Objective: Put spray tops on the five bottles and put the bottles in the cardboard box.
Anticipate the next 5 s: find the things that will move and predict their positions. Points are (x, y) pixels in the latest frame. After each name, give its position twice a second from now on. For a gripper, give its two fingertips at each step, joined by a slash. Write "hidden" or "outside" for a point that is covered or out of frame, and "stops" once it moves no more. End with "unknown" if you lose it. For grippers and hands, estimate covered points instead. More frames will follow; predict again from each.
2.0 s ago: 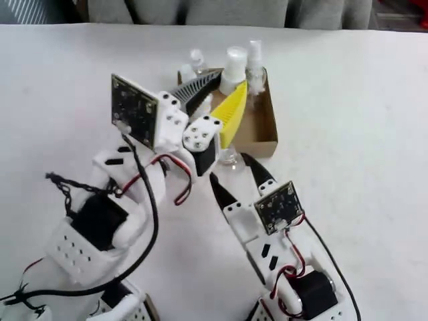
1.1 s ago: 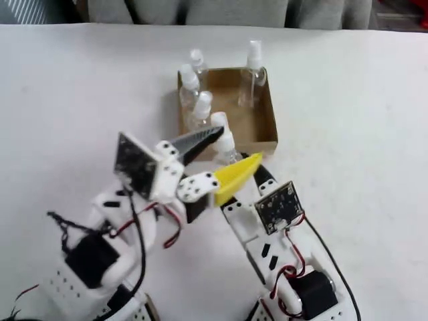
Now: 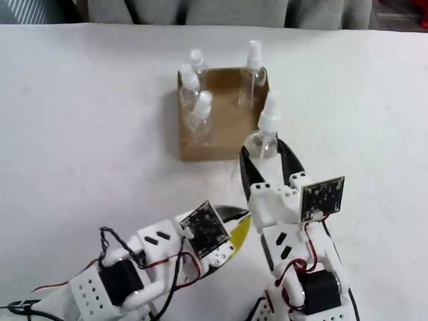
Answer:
clear plastic bottle: (253, 159) (247, 160) (247, 160) (248, 160) (248, 159) (248, 157) (253, 135) (256, 129) (259, 123) (260, 117) (259, 116)
white spray top: (270, 114) (264, 116) (266, 118) (273, 125) (273, 128) (273, 130) (274, 121) (274, 110) (273, 99) (272, 90) (269, 90)
left gripper: (249, 211)/(251, 215) (252, 206)/(256, 211) (252, 203)/(260, 212) (237, 183)/(255, 199) (232, 180)/(253, 197) (224, 176)/(246, 195) (197, 181)/(201, 184) (180, 178)/(183, 180) (162, 175)/(166, 177) (148, 172)/(152, 174) (148, 172)/(152, 174)
right gripper: (243, 146)/(277, 138) (236, 148)/(272, 141) (237, 148)/(273, 141) (241, 150)/(276, 144) (241, 150)/(277, 144) (240, 150)/(276, 145) (241, 132)/(283, 127) (244, 123)/(282, 118) (247, 114)/(281, 110) (249, 108)/(280, 103) (248, 110)/(278, 105)

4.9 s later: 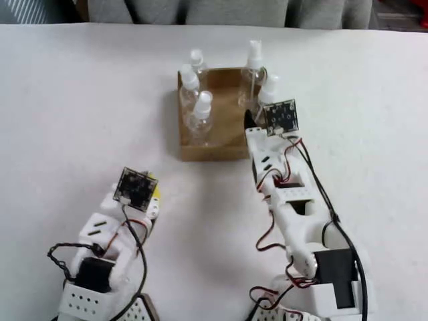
white spray top: (269, 90) (269, 90) (274, 93) (277, 93) (273, 93) (270, 93) (271, 93) stops
right gripper: (247, 110)/(278, 105) (248, 110)/(278, 105) (252, 110)/(280, 106) (253, 110)/(280, 106) (251, 110)/(281, 105) (250, 111)/(281, 105) (250, 112)/(282, 105) (250, 114)/(284, 104) (251, 115)/(286, 104) (251, 116)/(286, 104) (247, 119)/(282, 103)

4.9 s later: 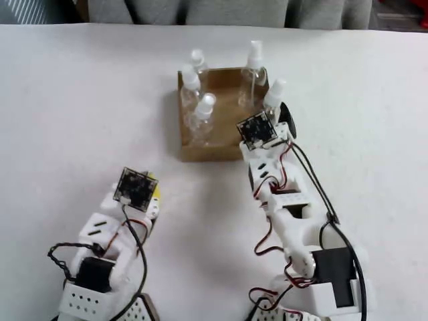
left gripper: (148, 172)/(152, 174) (148, 172)/(152, 174) (148, 172)/(152, 174) (148, 172)/(152, 174) (148, 172)/(152, 174) (148, 172)/(152, 174) (143, 178)/(147, 180) (124, 193)/(128, 194) (124, 208)/(128, 209) (123, 215)/(127, 216) (123, 215)/(127, 216)
right gripper: (247, 119)/(282, 102) (246, 120)/(279, 104) (247, 119)/(279, 105) (249, 116)/(282, 103) (253, 113)/(289, 101) (285, 126)/(300, 123) (292, 160)/(300, 160) (270, 186)/(278, 187) (258, 208)/(265, 207) (258, 223)/(265, 221) (258, 223)/(265, 221)

